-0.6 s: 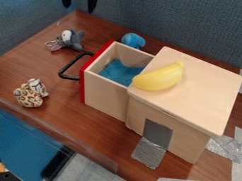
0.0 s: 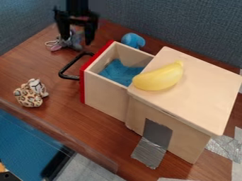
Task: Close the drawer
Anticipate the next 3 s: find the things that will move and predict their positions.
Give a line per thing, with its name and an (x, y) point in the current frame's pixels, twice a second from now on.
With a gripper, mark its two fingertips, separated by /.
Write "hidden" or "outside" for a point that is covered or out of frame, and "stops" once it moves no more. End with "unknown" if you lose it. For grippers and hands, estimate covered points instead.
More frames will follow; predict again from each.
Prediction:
wooden drawer with red front and black handle: (114, 80) (114, 80) (114, 80) (118, 82) (134, 91) (159, 104) (159, 104)
black robot gripper: (65, 40)/(88, 45) (53, 58)/(75, 64) (62, 72)/(72, 74) (68, 73)/(74, 75) (83, 76)/(89, 78) (108, 80)/(116, 83) (107, 79)/(121, 83)

